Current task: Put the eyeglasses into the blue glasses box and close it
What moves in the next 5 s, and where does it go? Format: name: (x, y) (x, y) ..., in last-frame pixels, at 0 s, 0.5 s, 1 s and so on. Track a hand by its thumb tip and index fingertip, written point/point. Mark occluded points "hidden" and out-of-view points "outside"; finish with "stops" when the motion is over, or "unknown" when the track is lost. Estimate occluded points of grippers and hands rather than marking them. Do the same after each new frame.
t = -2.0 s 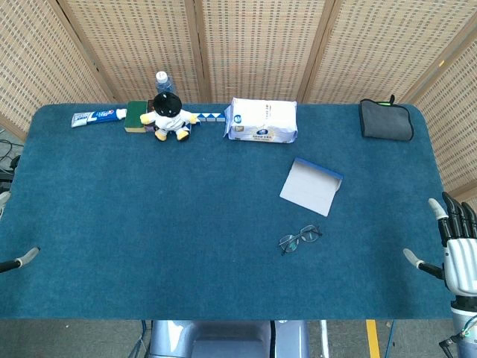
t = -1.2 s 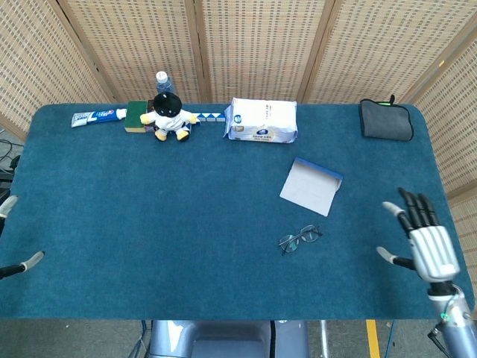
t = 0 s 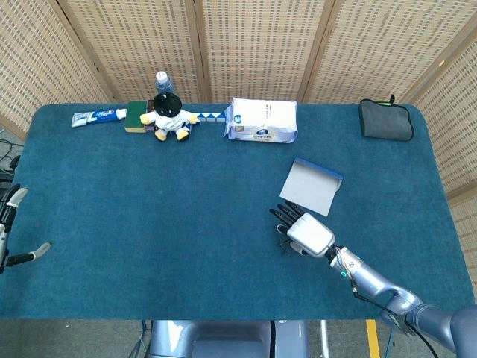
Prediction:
thin-framed eyeglasses: (300, 239) (300, 239) (300, 239) (299, 231) (301, 209) (308, 186) (312, 186) (313, 186) (311, 186) (311, 185) (315, 179)
right robot hand: (289, 242)/(279, 228) (291, 240)/(282, 229) (292, 238)/(285, 230) (292, 230)/(286, 221) (295, 208)/(289, 197) (305, 183)/(298, 170) (309, 184)/(304, 172) (310, 183)/(306, 170) (310, 184)/(302, 150) (311, 183)/(304, 138) (315, 179)/(312, 134)

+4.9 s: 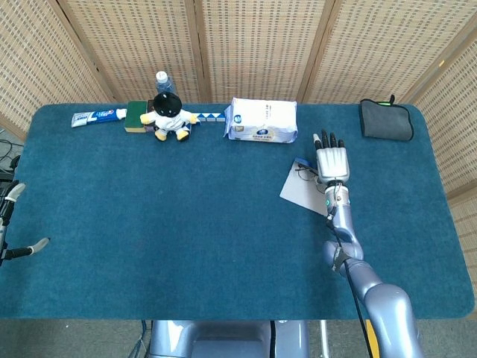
thin-framed eyeglasses: (315, 179) (315, 179) (315, 179) (315, 179) (315, 179) (315, 179) (315, 179) (317, 177) (317, 173) (316, 178) (310, 195)
blue glasses box: (312, 186) (312, 186) (312, 186) (312, 186) (312, 186) (312, 186) (312, 186) (313, 184) (316, 176) (315, 179) (310, 195)
left robot hand: (48, 239)/(25, 184) (50, 240)/(26, 186) (54, 242)/(32, 187) (56, 243)/(35, 189) (54, 242)/(33, 188) (55, 242)/(34, 188) stops
right robot hand: (316, 179)/(315, 134) (311, 181)/(304, 135) (317, 202)/(308, 162) (305, 209)/(300, 181) (300, 207)/(294, 185) (300, 208)/(293, 187) (301, 207)/(295, 186) (303, 204)/(297, 183) (306, 190)/(303, 173) (308, 190)/(306, 177) (310, 206)/(306, 194)

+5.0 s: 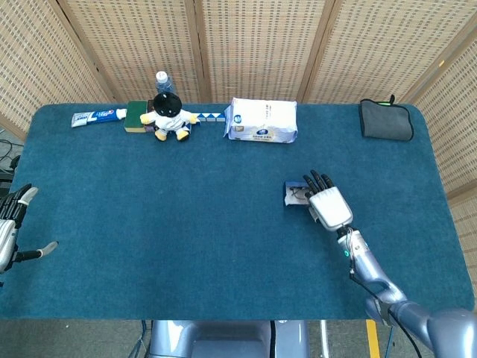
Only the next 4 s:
thin-framed eyeglasses: (310, 195) (308, 235) (307, 234) hidden hidden hidden hidden hidden hidden
blue glasses box: (310, 195) (307, 235) (307, 234) (304, 232) (302, 228) stops
right robot hand: (310, 206)/(306, 194) (309, 247)/(303, 237) (308, 242)/(301, 230) (301, 238)/(294, 228) (296, 232)/(287, 219) (293, 227)/(282, 211) (306, 238)/(278, 206) (313, 244)/(282, 210) (307, 239)/(287, 214)

